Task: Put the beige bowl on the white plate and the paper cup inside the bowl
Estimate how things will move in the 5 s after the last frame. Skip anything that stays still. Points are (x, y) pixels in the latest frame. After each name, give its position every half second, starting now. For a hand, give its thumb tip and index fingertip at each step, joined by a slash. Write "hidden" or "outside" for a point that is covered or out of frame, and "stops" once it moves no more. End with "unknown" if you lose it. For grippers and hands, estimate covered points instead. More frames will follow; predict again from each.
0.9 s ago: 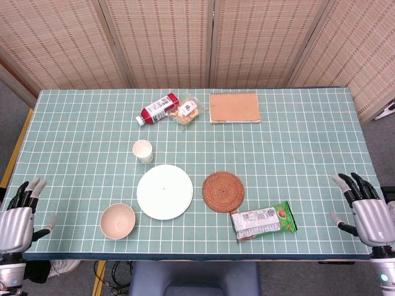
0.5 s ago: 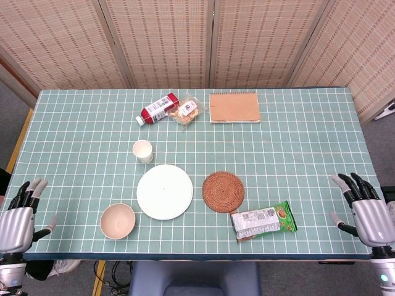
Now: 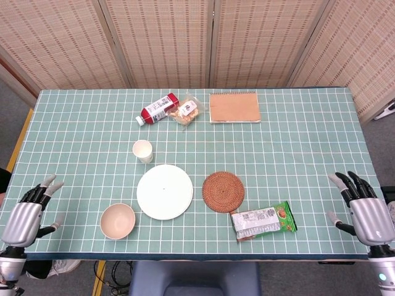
beige bowl: (118, 221) (118, 221) (118, 221) (118, 221) (118, 221) (119, 217) (126, 211) (144, 195) (159, 187) (165, 187) (164, 188)
left robot hand: (62, 217)/(63, 184) (84, 219)/(96, 197) (100, 229)/(114, 213) (101, 238)/(117, 222) (105, 241)/(119, 228) (108, 237)/(119, 228) (114, 228)/(120, 222) (131, 207)/(135, 202) (144, 196)/(148, 190) (150, 195)/(157, 188) (144, 199)/(156, 184)

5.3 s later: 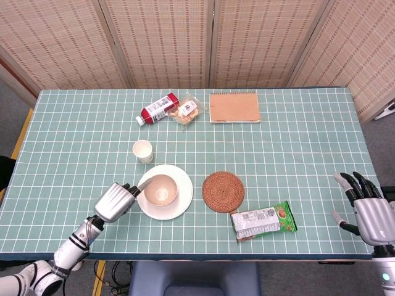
white paper cup: (143, 151) (143, 151) (143, 151) (143, 151) (144, 152) (143, 156) (140, 163) (151, 178) (158, 186) stops
left robot hand: (133, 203)/(151, 180) (118, 181)/(130, 153) (128, 168)/(139, 136) (139, 163)/(150, 133) (143, 162)/(152, 136) (143, 164)/(150, 142) (138, 172)/(148, 151) (146, 187)/(159, 167) (153, 196)/(168, 176) (155, 201)/(175, 176) (137, 191)/(154, 161)

